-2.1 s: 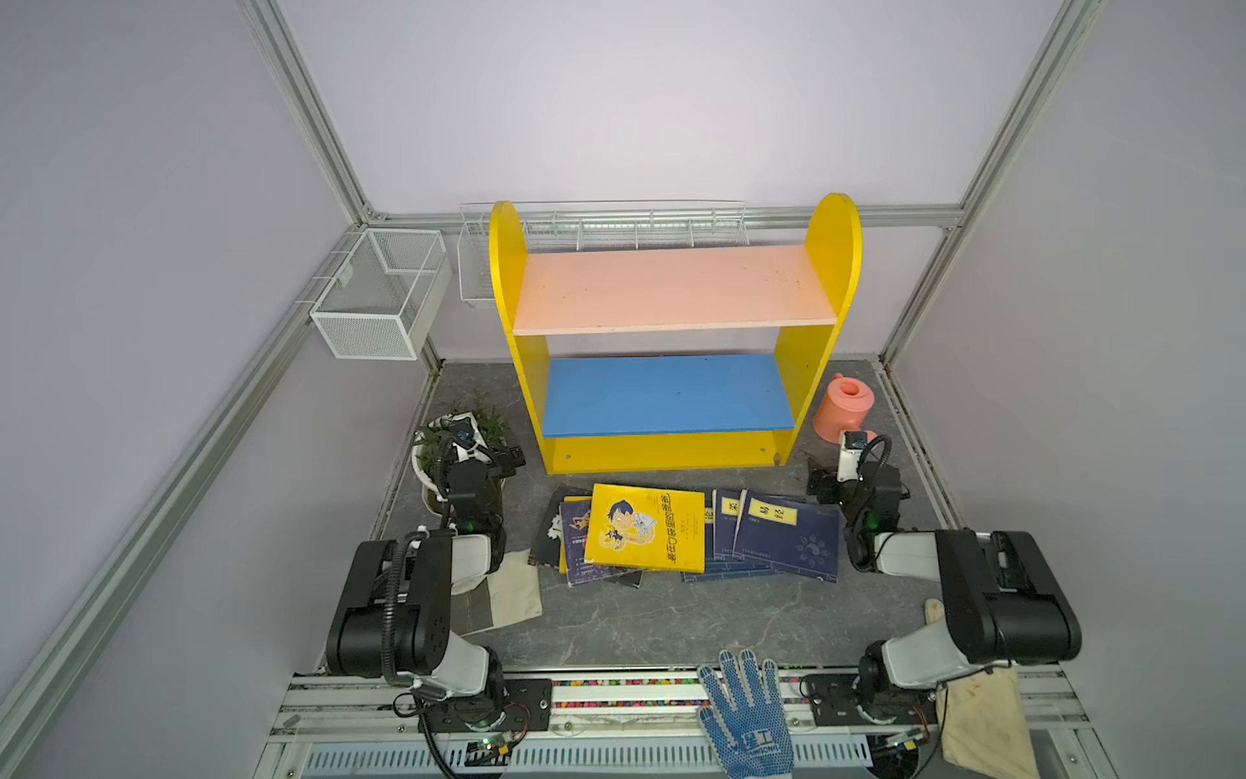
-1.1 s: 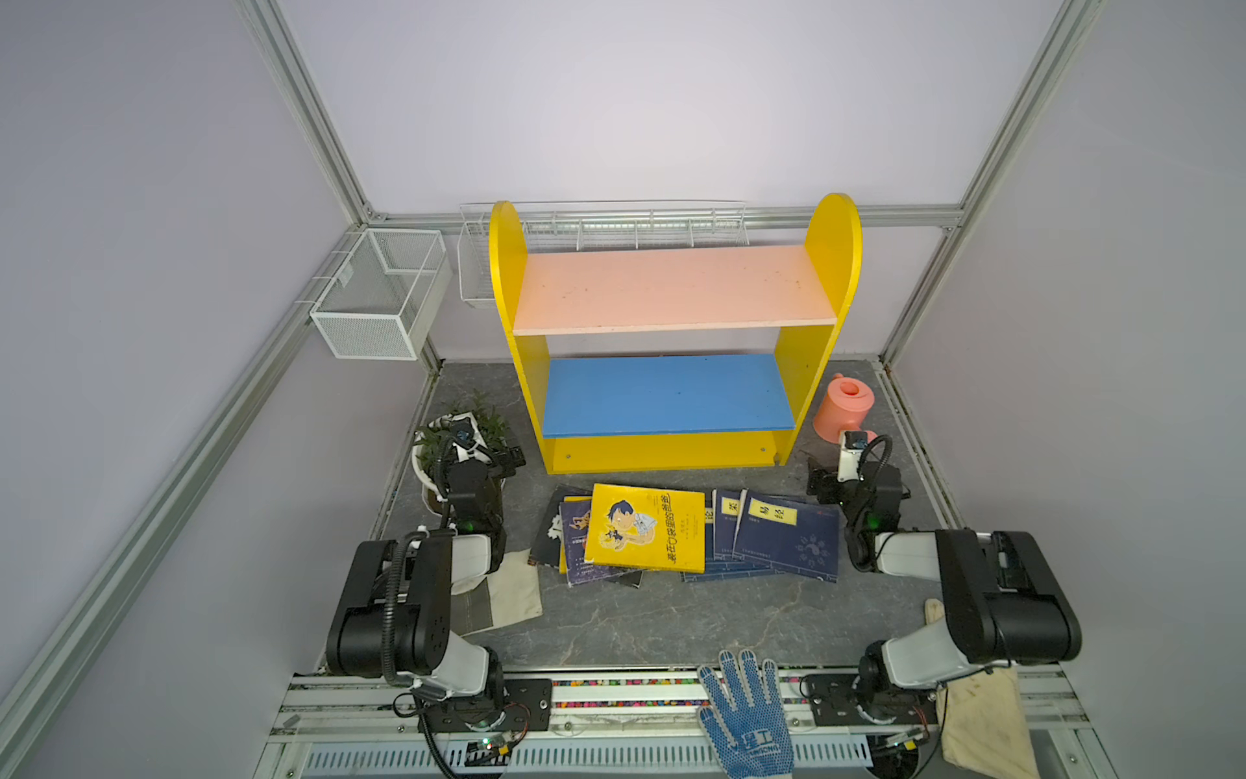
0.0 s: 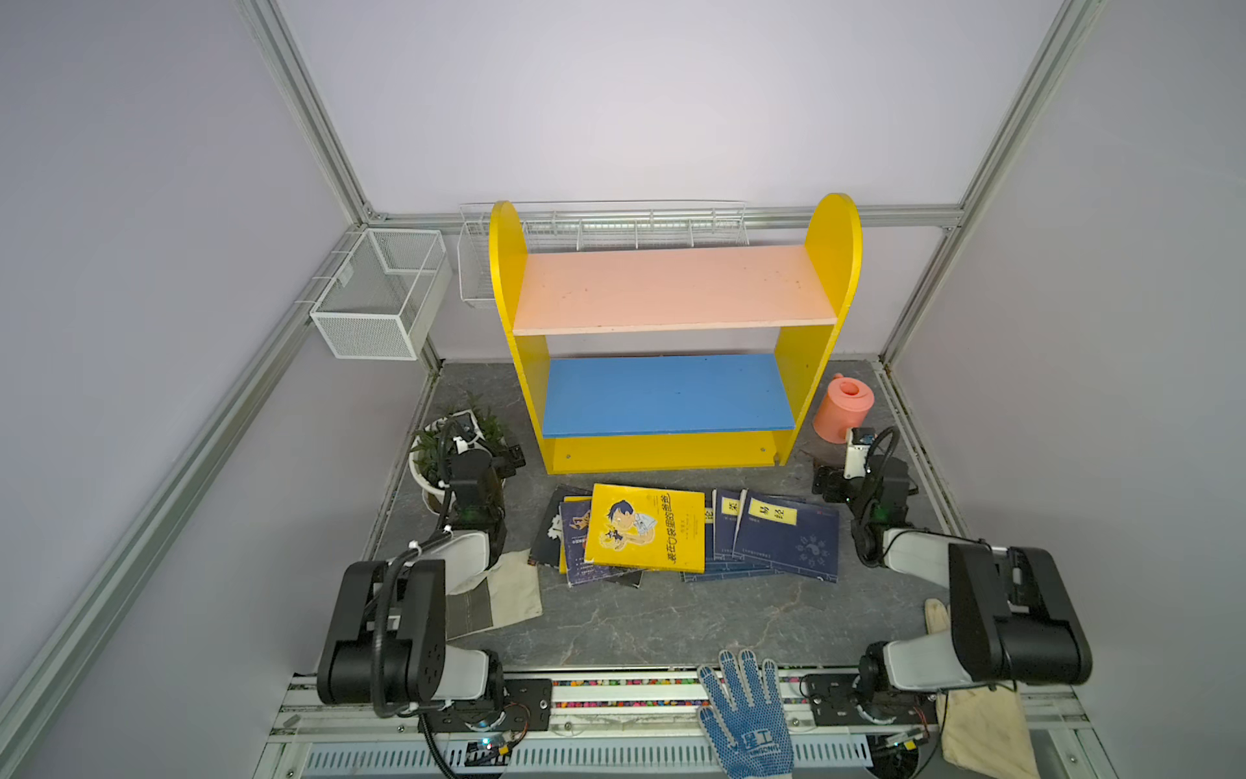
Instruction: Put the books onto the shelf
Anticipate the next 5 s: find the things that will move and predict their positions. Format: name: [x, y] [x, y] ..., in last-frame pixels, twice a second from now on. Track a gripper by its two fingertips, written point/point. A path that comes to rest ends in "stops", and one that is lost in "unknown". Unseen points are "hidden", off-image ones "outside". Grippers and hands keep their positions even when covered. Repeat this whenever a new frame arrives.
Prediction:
navy book with yellow label: [788, 534] [788, 534] [788, 534] [788, 533] [776, 528] [769, 519] [763, 508] [758, 450] [665, 416] [626, 393] [608, 391]
left gripper: [518, 448]/[524, 464] [530, 462]/[541, 483] [671, 463]/[671, 492] [766, 509]/[749, 536] [754, 509]/[737, 536] [746, 500]/[730, 528] [743, 492]/[729, 520] [671, 429]/[677, 461] [597, 480]/[595, 507] [579, 489]/[576, 515] [574, 489]/[570, 516]
right gripper: [818, 469]/[816, 489] [845, 462]/[837, 477] [837, 507]/[829, 525] [810, 515]/[800, 534] [806, 516]/[800, 529] [802, 506]/[800, 514] [795, 499]/[795, 505] [793, 453]/[793, 459] [695, 414]/[695, 420] [654, 394]/[654, 400] [635, 391]/[635, 397]

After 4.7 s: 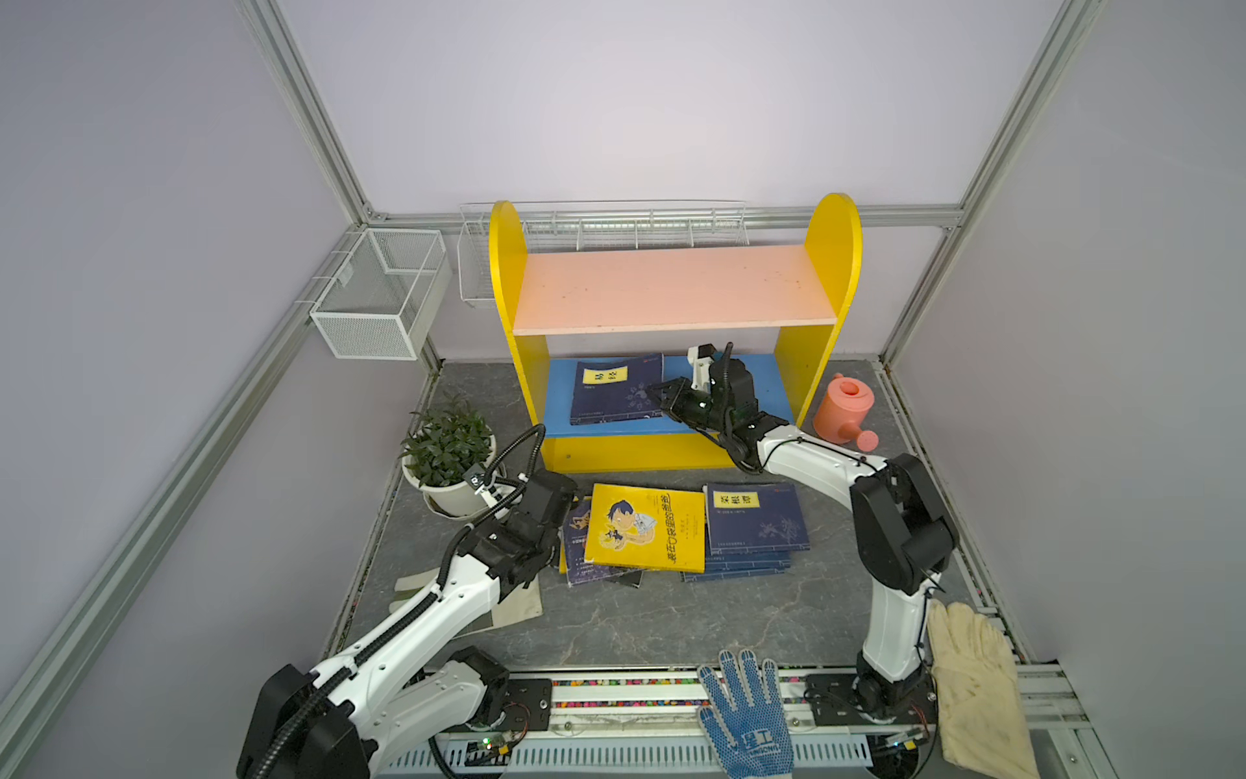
navy book with yellow label: [617, 388] [604, 392] [590, 397] stops
left gripper: [574, 489]/[570, 516] [574, 489]/[570, 516] [574, 489]/[570, 516] [574, 489]/[570, 516] [587, 482]/[583, 509] [655, 482]/[651, 510] [716, 494]/[708, 525] [731, 502]/[718, 533] [727, 501]/[713, 530] stops
right gripper: [644, 389]/[644, 395] [630, 391]/[630, 397] [615, 393]/[615, 399] [628, 388]/[627, 405] [657, 409]/[660, 431] [736, 473]/[738, 499] [790, 515]/[785, 537] [793, 521]/[786, 537] [786, 519]/[783, 529] [778, 510]/[778, 516] [785, 499]/[785, 505]

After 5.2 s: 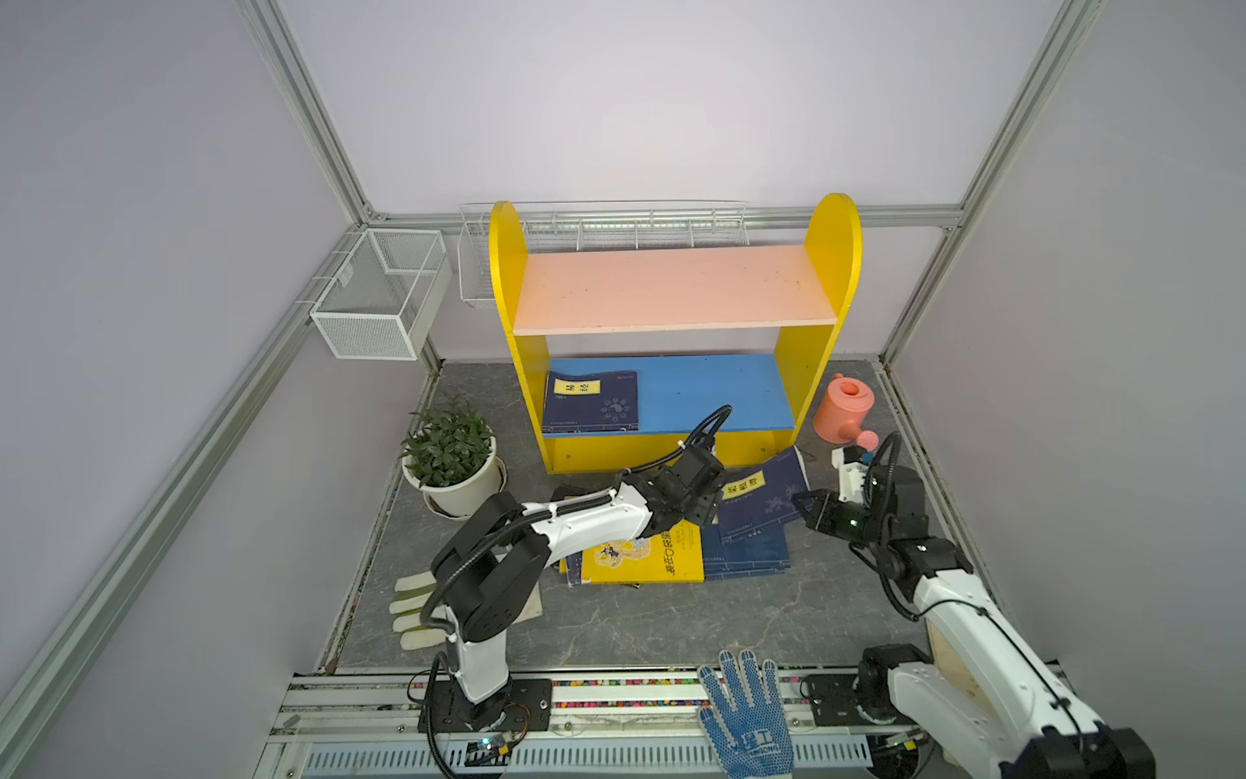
navy book with yellow label: [759, 495] [736, 444] [640, 384] [606, 385] [591, 387] [590, 389] stops
left gripper: [720, 495]/[707, 524] [625, 462]/[619, 487] [574, 491]/[564, 518] [573, 495]/[563, 522] [572, 496]/[563, 523] [572, 495]/[563, 522] [572, 495]/[563, 522] [573, 494]/[563, 522] [575, 492]/[566, 520] stops
right gripper: [792, 497]/[792, 502] [769, 452]/[769, 458] [673, 391]/[673, 397] [636, 390]/[636, 396] [614, 391]/[614, 397] [596, 393]/[596, 401] [609, 397]/[605, 411] [630, 398]/[625, 414] [628, 400]/[625, 417] [627, 403]/[625, 420] [638, 409]/[640, 426]

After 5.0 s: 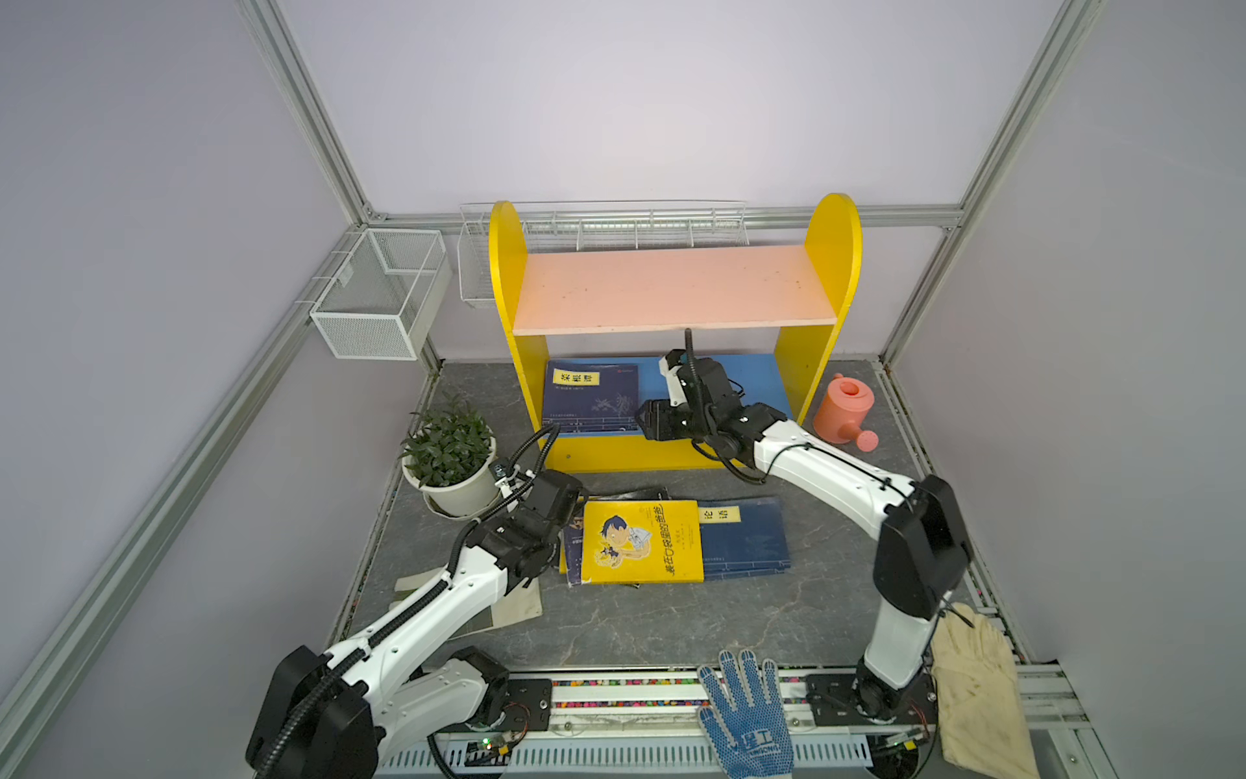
blue book with yellow label: [740, 534] [740, 534] [740, 534] [740, 534] [740, 534] [735, 527] [739, 516] [754, 460] [684, 400] [613, 374] [588, 378]
left gripper: [580, 489]/[572, 516] [617, 504]/[619, 534] [718, 506]/[705, 536] [738, 514]/[718, 539] [730, 524]/[711, 547] [730, 522]/[711, 547] [725, 517]/[708, 543] [637, 465]/[629, 490] [576, 485]/[570, 513] [557, 507]/[551, 536] [557, 508]/[551, 538]
right gripper: [639, 409]/[641, 427] [726, 495]/[728, 516] [786, 520]/[779, 539] [777, 530]/[767, 545] [769, 536]/[763, 545] [767, 524]/[766, 531] [775, 514]/[775, 520] [794, 467]/[794, 473] [722, 409]/[722, 415] [647, 380]/[647, 386] [621, 380]/[621, 386]

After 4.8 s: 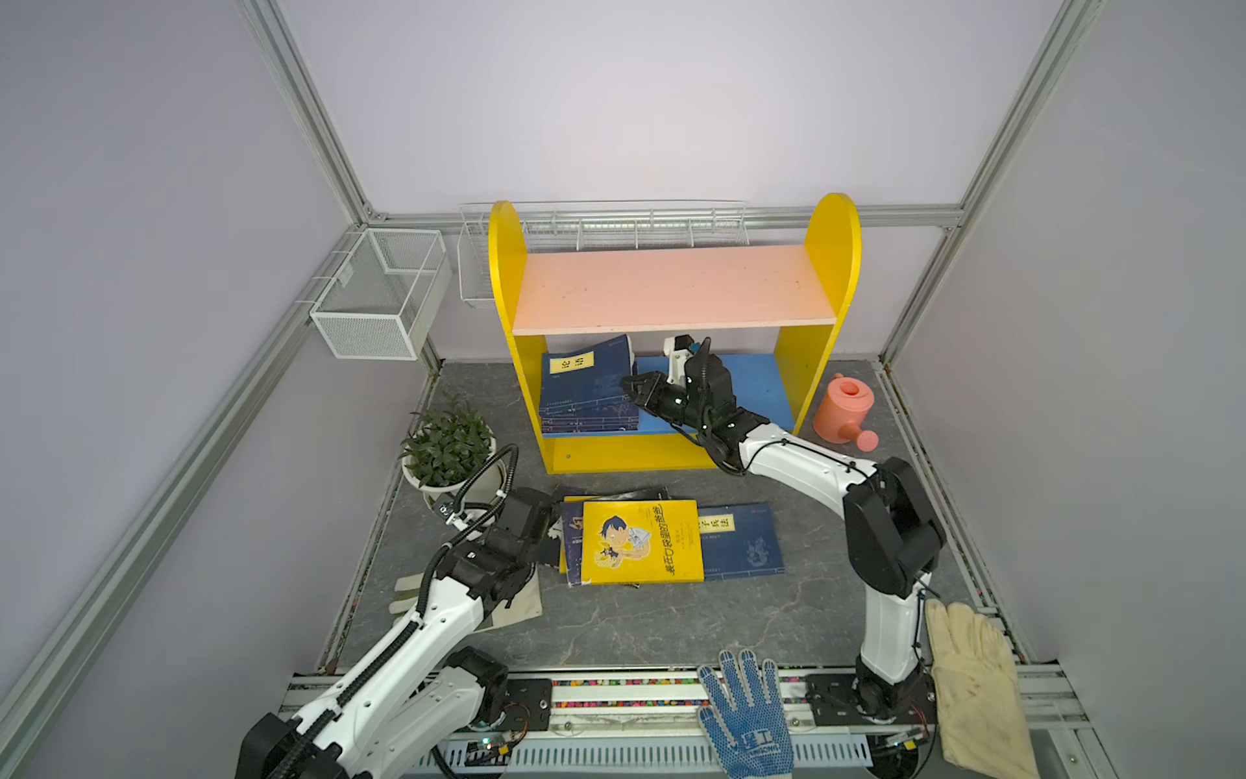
left gripper: [557, 508]/[551, 538] [557, 508]/[551, 538] [557, 508]/[551, 538] [557, 507]/[551, 537] [557, 506]/[551, 536] [557, 505]/[551, 534] [557, 504]/[551, 533] [559, 503]/[553, 532] [560, 501]/[555, 530] [612, 494]/[608, 522] [718, 513]/[705, 539]
right gripper: [621, 380]/[621, 386] [621, 380]/[621, 386] [623, 386]/[623, 391] [624, 388]/[622, 398] [625, 389]/[621, 405] [624, 401]/[621, 418] [623, 411]/[621, 429] [621, 414]/[619, 430] [619, 416]/[617, 432] [719, 449]/[717, 470] [776, 517]/[767, 538]

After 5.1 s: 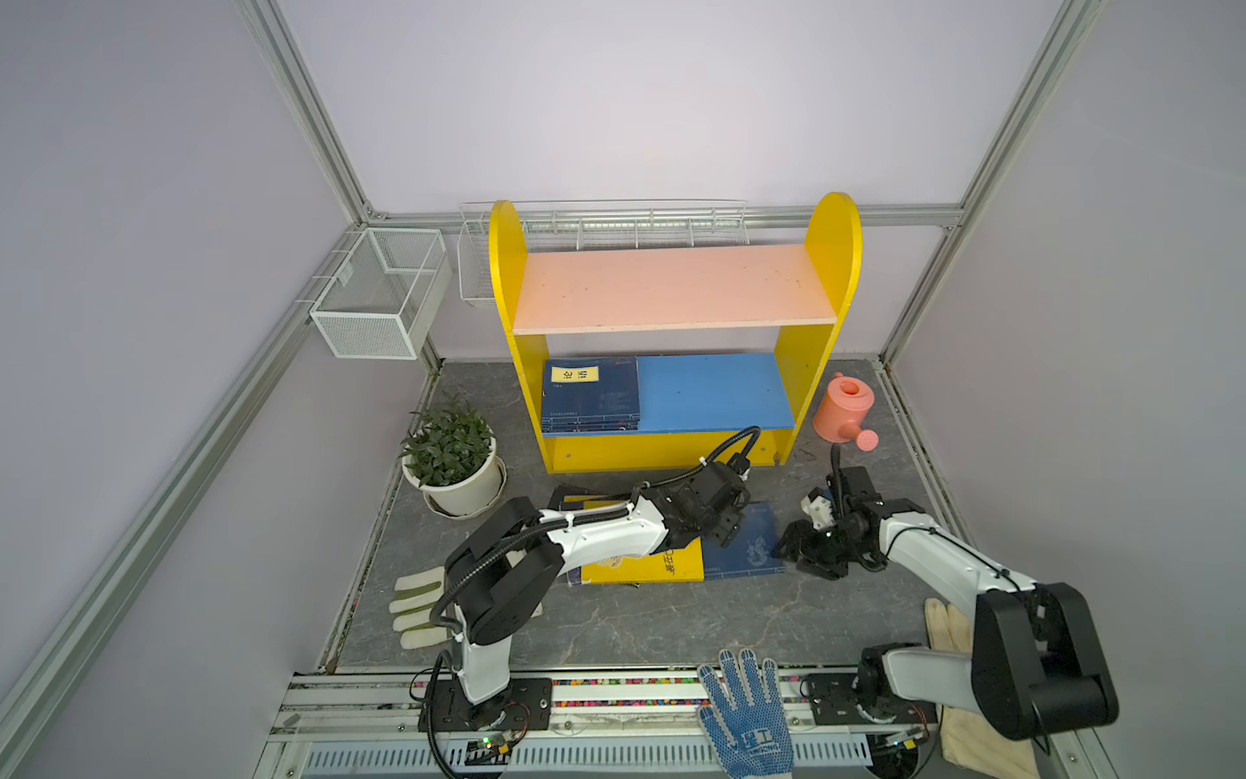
blue book with yellow label: [736, 539] [736, 538] [731, 531] [730, 526] [728, 524] [759, 488] [734, 428] [625, 386] [593, 376] stops
left gripper: [742, 518]/[726, 543] [734, 526]/[713, 549] [734, 524]/[714, 548] [734, 524]/[714, 547] [734, 522]/[714, 547] [732, 498]/[718, 526] [619, 448]/[627, 481] [557, 502]/[551, 532] stops
right gripper: [785, 532]/[773, 553] [773, 545]/[761, 561] [770, 534]/[763, 545] [769, 524]/[767, 532] [765, 518]/[763, 524] [802, 486]/[802, 491] [777, 440]/[777, 446] [668, 391]/[668, 397] [632, 376]/[632, 382] [623, 380]/[623, 386] [625, 388]/[625, 393]

